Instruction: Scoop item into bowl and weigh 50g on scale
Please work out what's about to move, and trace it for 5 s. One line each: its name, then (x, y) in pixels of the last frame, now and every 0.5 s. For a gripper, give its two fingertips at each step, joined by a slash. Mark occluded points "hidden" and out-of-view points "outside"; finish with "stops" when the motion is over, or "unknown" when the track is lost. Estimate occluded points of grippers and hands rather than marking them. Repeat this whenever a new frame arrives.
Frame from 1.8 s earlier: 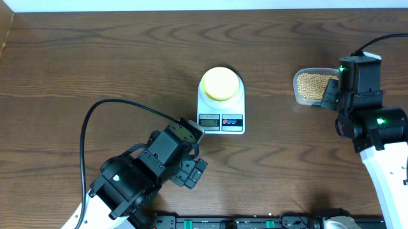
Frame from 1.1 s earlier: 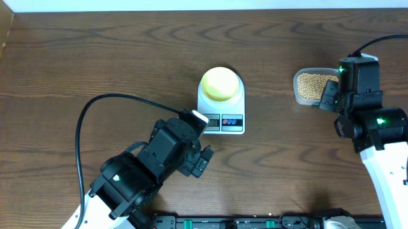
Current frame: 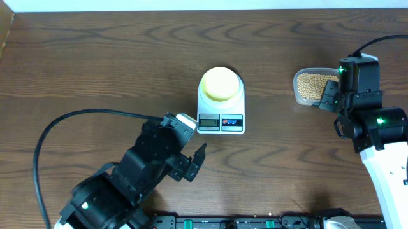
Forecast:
green measuring scoop: hidden hidden hidden hidden hidden hidden hidden hidden (326, 91) (321, 84) (313, 75)
robot's left gripper: (171, 123)/(204, 145) (180, 121)/(211, 143) (184, 122)/(213, 143) stops
robot's right gripper: (341, 89)/(341, 89) (340, 95)/(340, 95) (327, 97)/(327, 97) (327, 92)/(327, 92) (323, 92)/(323, 92) (315, 96)/(315, 96) (320, 96)/(320, 96) (322, 95)/(322, 95) (330, 93)/(330, 93) (339, 88)/(339, 88) (337, 81)/(337, 81)

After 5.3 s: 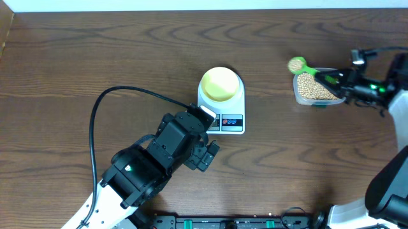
green measuring scoop: (309, 70) (254, 67) (245, 71) (235, 75) (227, 79) (225, 78) (223, 78) (220, 80) (221, 80) hidden hidden
robot's right gripper: (312, 74)/(312, 74) (263, 71)/(263, 71) (241, 79)/(241, 79) (235, 84)/(235, 84) (233, 83)/(233, 83) (232, 83)/(232, 83) (233, 84)/(233, 84) (230, 86)/(230, 86) (233, 86)/(233, 86) (258, 67)/(258, 67) (339, 68)/(339, 68)

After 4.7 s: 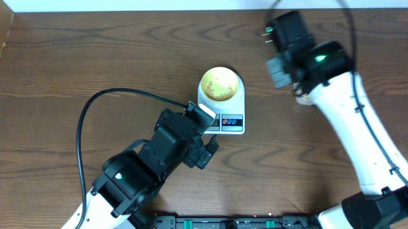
green measuring scoop: hidden hidden hidden hidden (323, 94) (324, 93) (327, 88) (333, 80) (328, 68) (285, 63) (253, 64)
robot's right gripper: (300, 65)/(300, 65) (336, 81)/(336, 81) (323, 92)/(323, 92) (319, 97)/(319, 97) (321, 97)/(321, 97) (329, 95)/(329, 95) (331, 91)/(331, 91) (340, 85)/(340, 85) (340, 73)/(340, 73) (288, 69)/(288, 69) (256, 68)/(256, 68)

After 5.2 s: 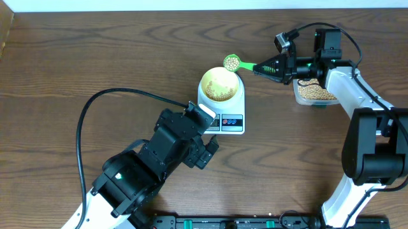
green measuring scoop: (245, 66) (233, 70) (238, 82) (235, 80) (235, 75) (232, 73) (230, 71) (233, 66) hidden hidden (335, 89)
robot's right gripper: (254, 69)/(254, 69) (241, 73)/(241, 73) (245, 85)/(245, 85) (241, 82)/(241, 82) (242, 77)/(242, 77) (237, 79)/(237, 79) (237, 76)/(237, 76) (234, 78)/(234, 78) (273, 66)/(273, 66) (327, 73)/(327, 73) (327, 87)/(327, 87)

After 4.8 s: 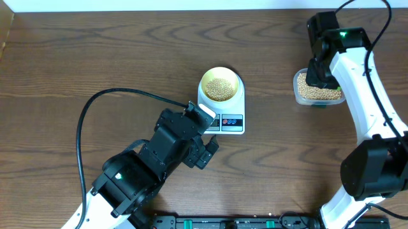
green measuring scoop: (337, 85) (333, 94) hidden hidden (319, 93) (322, 90) (324, 89) (326, 88) (336, 89) (328, 84) (298, 76)
robot's right gripper: (330, 84)/(330, 84) (326, 92)/(326, 92) (318, 96)/(318, 96) (319, 96)/(319, 96) (319, 94)/(319, 94) (329, 91)/(329, 91) (326, 89)/(326, 89) (337, 90)/(337, 90) (344, 93)/(344, 93) (343, 88)/(343, 88) (321, 75)/(321, 75)

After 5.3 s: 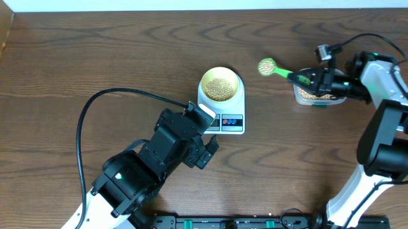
green measuring scoop: (279, 71) (248, 84) (235, 87) (237, 78) (234, 76) (231, 71) (222, 73) (226, 72) (226, 74) (227, 73) (261, 52)
robot's right gripper: (289, 76)/(289, 76) (256, 82)/(256, 82) (245, 88)/(245, 88) (246, 81)/(246, 81) (241, 77)/(241, 77) (238, 71)/(238, 71) (230, 74)/(230, 74) (234, 76)/(234, 76) (235, 78)/(235, 78) (236, 75)/(236, 75) (269, 60)/(269, 60)

